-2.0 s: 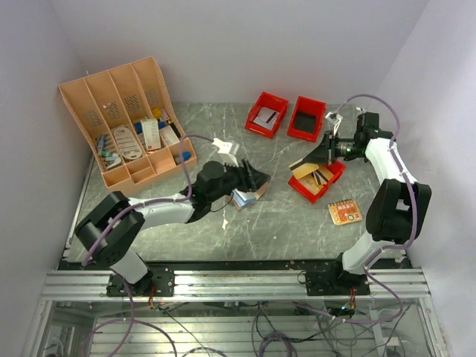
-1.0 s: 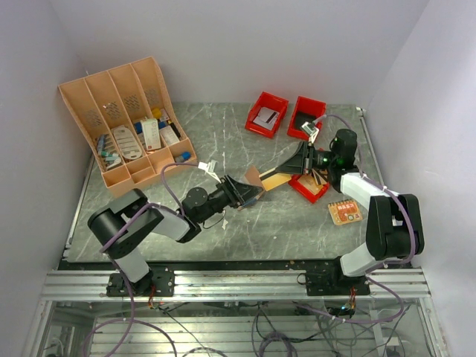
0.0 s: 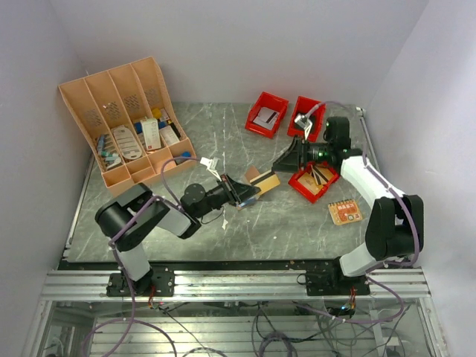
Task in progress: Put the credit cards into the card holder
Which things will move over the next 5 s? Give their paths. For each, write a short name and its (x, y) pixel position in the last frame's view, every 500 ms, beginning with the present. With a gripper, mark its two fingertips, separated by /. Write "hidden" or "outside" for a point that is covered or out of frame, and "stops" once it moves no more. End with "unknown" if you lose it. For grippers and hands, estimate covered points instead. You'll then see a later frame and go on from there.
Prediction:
gold credit card with black stripe: (266, 182) (263, 189) (261, 195) (259, 201) (260, 185) (262, 169) (262, 161) (260, 162) (255, 165) (256, 175) (257, 179)
robot's left gripper: (260, 189)/(260, 189) (251, 191)/(251, 191) (250, 200)/(250, 200) (250, 201)/(250, 201) (246, 197)/(250, 204) (230, 191)/(241, 197) (249, 177)/(252, 177) (262, 173)/(262, 173) (254, 176)/(254, 176) (253, 185)/(253, 185) (253, 189)/(253, 189)
robot's right gripper: (272, 168)/(273, 164) (275, 181)/(274, 166) (261, 194)/(258, 183) (257, 200)/(256, 196) (256, 199)/(256, 199) (265, 164)/(265, 164) (262, 156)/(262, 156) (260, 158)/(260, 158) (264, 156)/(263, 151) (265, 168)/(263, 162) (261, 168)/(261, 168)

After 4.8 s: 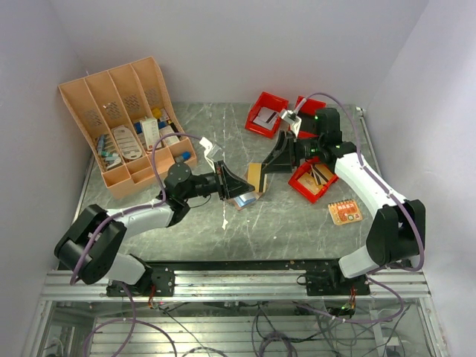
gold credit card with black stripe: (257, 178) (257, 181) (264, 180) (267, 180) (267, 181) (267, 181) (268, 180) (265, 179) (264, 178) (264, 179) (259, 185)
robot's left gripper: (253, 188)/(253, 188) (251, 187)/(252, 189) (227, 202)/(227, 202) (238, 202)/(238, 202) (239, 204)/(239, 204) (244, 199)/(244, 199) (252, 185)/(254, 185) (248, 181)/(250, 180) (252, 179)/(254, 179) (247, 184)/(250, 184) (239, 190)/(240, 190)
robot's right gripper: (262, 170)/(261, 166) (261, 170)/(261, 170) (268, 171)/(268, 171) (271, 171)/(271, 171) (271, 172)/(271, 172) (272, 172)/(272, 172) (273, 171)/(273, 171) (270, 174)/(270, 174) (265, 166)/(265, 166) (266, 169)/(266, 169) (261, 175)/(261, 175)

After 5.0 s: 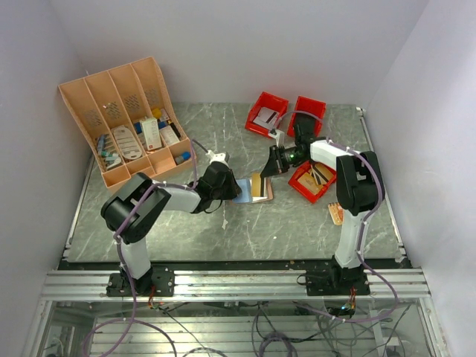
gold credit card with black stripe: (259, 185) (259, 186) (258, 187) (257, 187) (256, 189) (255, 189) (253, 190) (251, 190) (250, 191) stops
robot's right gripper: (261, 176)/(261, 176) (262, 177)/(262, 177) (262, 178)/(262, 179) (260, 178)/(260, 178) (260, 180)/(261, 180) (260, 179)/(260, 179) (257, 181)/(257, 182) (255, 183)/(256, 183) (254, 183)/(255, 184) (253, 184)/(253, 184) (250, 184)/(250, 184)

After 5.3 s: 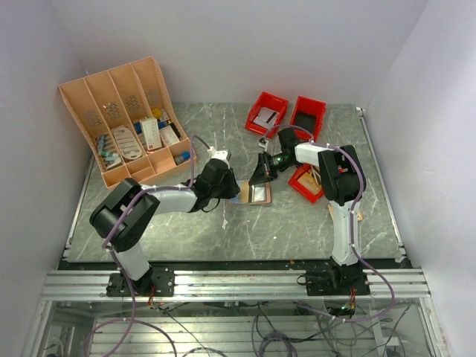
robot's left gripper: (237, 190)/(240, 190) (260, 192)/(262, 191) (258, 190)/(260, 189) (254, 188)/(257, 188) (250, 188)/(254, 187) (244, 186)/(249, 185) (237, 180)/(243, 179) (225, 186)/(233, 186) (228, 193)/(235, 193) (230, 199)/(237, 198) (230, 199)/(237, 198)

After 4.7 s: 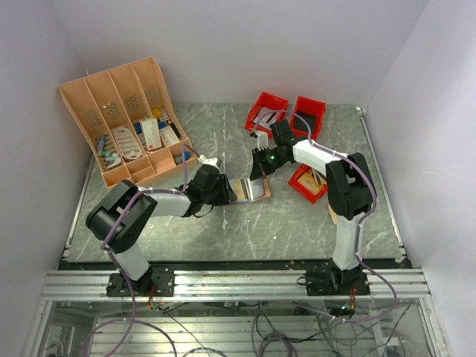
robot's right gripper: (250, 179)/(251, 179) (250, 184)/(251, 184) (247, 188)/(247, 188) (247, 188)/(248, 187) (248, 188)/(249, 188) (249, 184)/(250, 184) (243, 191)/(243, 191) (244, 185)/(245, 185) (245, 187)/(245, 187) stops

